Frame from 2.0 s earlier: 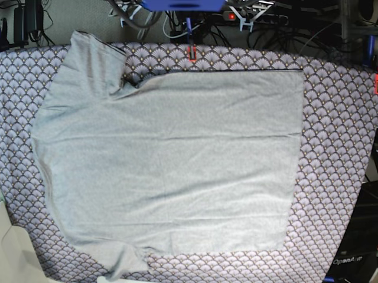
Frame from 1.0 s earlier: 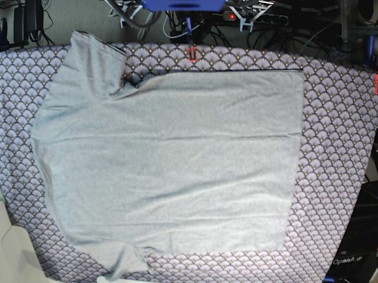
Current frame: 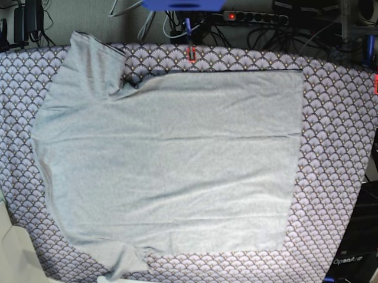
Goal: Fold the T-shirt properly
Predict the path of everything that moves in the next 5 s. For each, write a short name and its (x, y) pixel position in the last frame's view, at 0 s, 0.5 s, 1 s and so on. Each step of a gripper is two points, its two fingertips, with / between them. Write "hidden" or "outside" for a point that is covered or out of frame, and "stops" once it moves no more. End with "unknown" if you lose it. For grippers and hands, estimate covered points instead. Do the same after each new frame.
robot's left gripper: outside outside (293, 46)/(292, 46) (326, 81)/(314, 84) (306, 79)/(293, 81) (304, 78)/(292, 82) (307, 79)/(296, 83) (300, 80)/(299, 80) (300, 80)/(299, 80) (299, 90)/(298, 90) (299, 90)/(299, 90)
robot's right gripper: outside (60, 6)/(59, 6) (69, 58)/(68, 59) (76, 84)/(75, 84) (76, 88)/(75, 88) (77, 86)/(76, 86) (77, 85)/(76, 85) (63, 88)/(62, 88) (69, 82)/(60, 82) (66, 82)/(58, 81) (61, 80)/(53, 78)

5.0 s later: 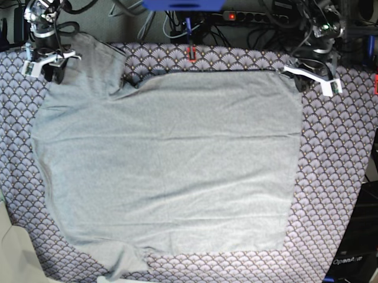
grey T-shirt: (164, 158) (164, 158) (164, 158) (164, 158) (164, 158) (161, 160) (159, 168) (158, 184) (165, 195) (165, 196) (168, 200)
robot's left gripper: (299, 90)/(299, 90) (299, 90)/(299, 91) (299, 90)/(299, 90) (299, 90)/(299, 90) (299, 90)/(298, 90) (306, 108)/(305, 108) (311, 130)/(310, 130) (311, 163)/(310, 163) (309, 175)/(308, 175) (311, 181)/(310, 181) (310, 191)/(309, 191)
robot's right gripper: (61, 80)/(53, 78) (70, 80)/(62, 78) (70, 80)/(63, 77) (61, 84)/(60, 83) (56, 71)/(55, 71) (52, 90)/(51, 89) (55, 114)/(54, 114) (57, 160)/(56, 160) (66, 200)/(65, 200) (79, 216)/(78, 216) (77, 225)/(77, 225)

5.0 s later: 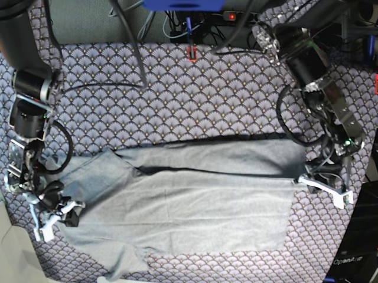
robot's left gripper: (310, 191)/(309, 191) (312, 193)/(312, 193) (318, 203)/(300, 208) (310, 164)/(291, 167) (317, 179)/(298, 183) (317, 191)/(289, 196) (310, 172)/(288, 181) (302, 170)/(282, 181) (290, 177)/(273, 184) (286, 177)/(280, 180) (294, 178)/(287, 181)
robot's right gripper: (77, 225)/(77, 225) (78, 226)/(77, 226) (81, 221)/(78, 221) (75, 198)/(65, 199) (46, 190)/(37, 191) (57, 186)/(46, 189) (68, 185)/(57, 189) (68, 181)/(58, 185) stops

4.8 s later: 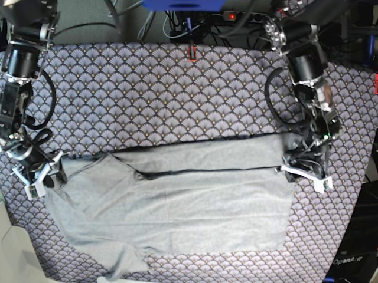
robot's left gripper: (294, 178)/(287, 181) (292, 175)/(285, 178) (288, 181)/(287, 181) (290, 208)/(289, 208) (290, 198)/(282, 202) (298, 192)/(288, 196) (286, 166)/(286, 166) (290, 161)/(290, 161) (293, 154)/(293, 154) (293, 134)/(293, 134) (297, 139)/(297, 139)
robot's right gripper: (66, 182)/(56, 185) (67, 179)/(56, 182) (67, 179)/(56, 182) (67, 179)/(56, 182) (66, 179)/(56, 182) (57, 181)/(46, 184) (47, 173)/(38, 175) (47, 174)/(32, 175) (50, 176)/(34, 174) (43, 180)/(32, 178) (38, 179)/(37, 179)

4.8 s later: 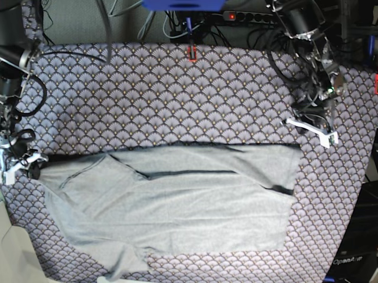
grey T-shirt: (168, 201) (168, 201) (168, 201) (168, 201) (168, 201) (169, 201) (168, 185) (167, 159) (162, 141) stops
robot's left gripper: (298, 133)/(298, 133) (300, 148)/(295, 150) (316, 144)/(291, 156) (304, 156)/(281, 169) (285, 161)/(282, 162) (296, 162)/(295, 162) (317, 147)/(316, 148) (312, 112)/(311, 113) (305, 90)/(304, 90) (306, 96)/(305, 96) (328, 89)/(310, 96)
robot's right gripper: (39, 179)/(37, 179) (39, 178)/(37, 178) (39, 178)/(37, 178) (39, 178)/(37, 178) (39, 178)/(37, 178) (33, 177)/(32, 177) (38, 151)/(37, 151) (21, 111)/(19, 111) (18, 87)/(16, 87) (19, 87)/(16, 87) (7, 86)/outside

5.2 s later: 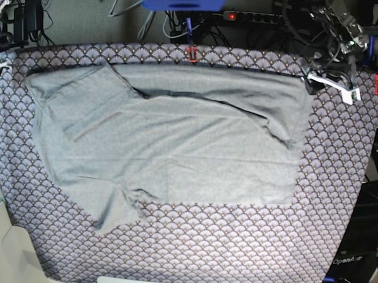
robot's left gripper: (327, 86)/(309, 93) (316, 91)/(316, 91) (317, 91)/(317, 91) (317, 90)/(317, 90) (316, 88)/(316, 88) (316, 89)/(316, 89) (316, 93)/(316, 93) (316, 93)/(316, 93) (317, 94)/(317, 94) (323, 91)/(323, 91) (323, 91)/(323, 91)
robot's right gripper: outside (40, 98)/(35, 98) (78, 104)/(73, 105) (123, 94)/(114, 99) (140, 91)/(123, 102) (142, 89)/(127, 100) (145, 95)/(130, 105) (141, 114)/(135, 118) (140, 139)/(137, 141) (132, 143)/(129, 146) (132, 138)/(129, 141)

